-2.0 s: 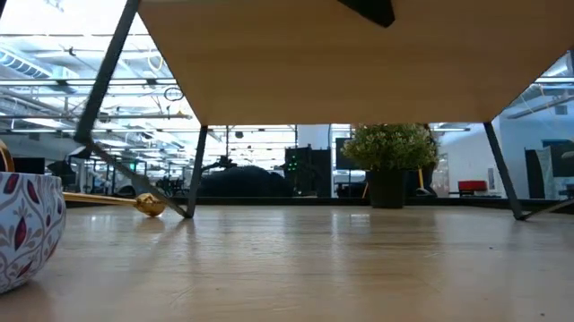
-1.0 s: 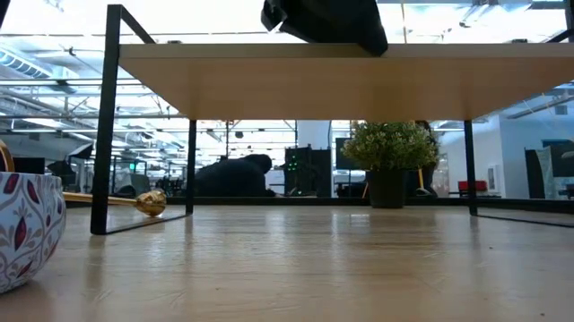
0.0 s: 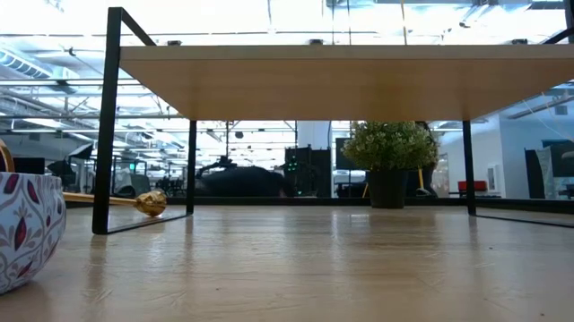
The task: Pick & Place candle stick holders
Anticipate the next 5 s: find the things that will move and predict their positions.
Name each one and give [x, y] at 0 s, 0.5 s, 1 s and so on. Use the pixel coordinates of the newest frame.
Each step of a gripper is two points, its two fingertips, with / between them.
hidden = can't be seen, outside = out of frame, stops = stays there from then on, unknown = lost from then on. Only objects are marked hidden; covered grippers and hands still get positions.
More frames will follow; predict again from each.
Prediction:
right gripper: outside outside outside outside outside outside outside [467, 32]/[518, 46] [481, 33]/[534, 30] [525, 55]/[551, 50] [539, 71]/[548, 69]

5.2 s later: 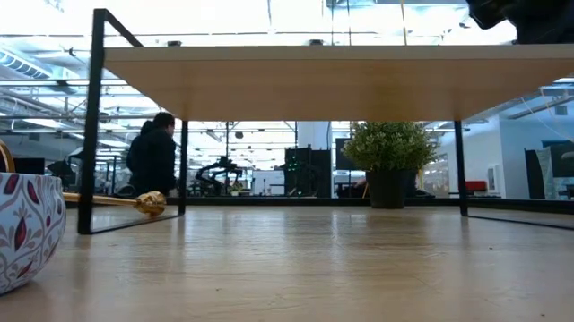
wooden shelf with black metal frame: [329, 112] [317, 112] stops
left gripper: outside outside outside outside outside outside outside outside [29, 33]/[37, 33] [16, 83]/[27, 83] [30, 121]/[49, 117]
right gripper: [533, 72]/[542, 70] [511, 73]/[520, 72] [492, 65]/[521, 64] [471, 55]/[529, 55] outside outside outside outside outside outside outside

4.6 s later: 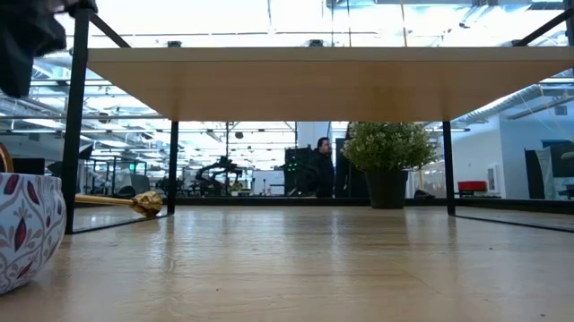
wooden shelf with black metal frame: [317, 112] [320, 112] [323, 112] [326, 112] [340, 112] stops
gold candlestick holder: [72, 195] [72, 195] [72, 195] [72, 195] [72, 195] [66, 195] [61, 195] [58, 173] [56, 114] [74, 28] [149, 16]
left gripper: [13, 96]/[24, 96] [35, 127]/[55, 122] [57, 159]/[86, 148] [79, 191]/[117, 174] [81, 214]/[113, 197] [80, 213]/[103, 202] [79, 211]/[93, 206] [71, 186]/[84, 183] [66, 122]/[78, 120] [101, 25]/[112, 23] outside

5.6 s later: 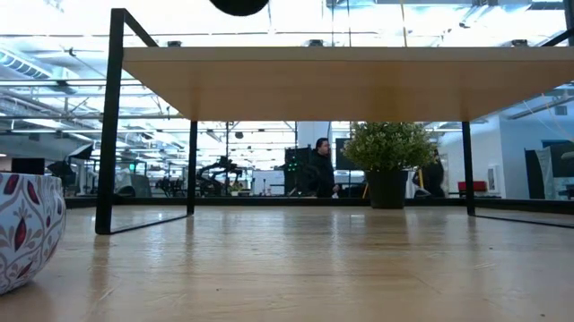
gold candlestick holder: [240, 2] [241, 3] [243, 8] [238, 7] [225, 3] [218, 2] [214, 3] [212, 4] stops

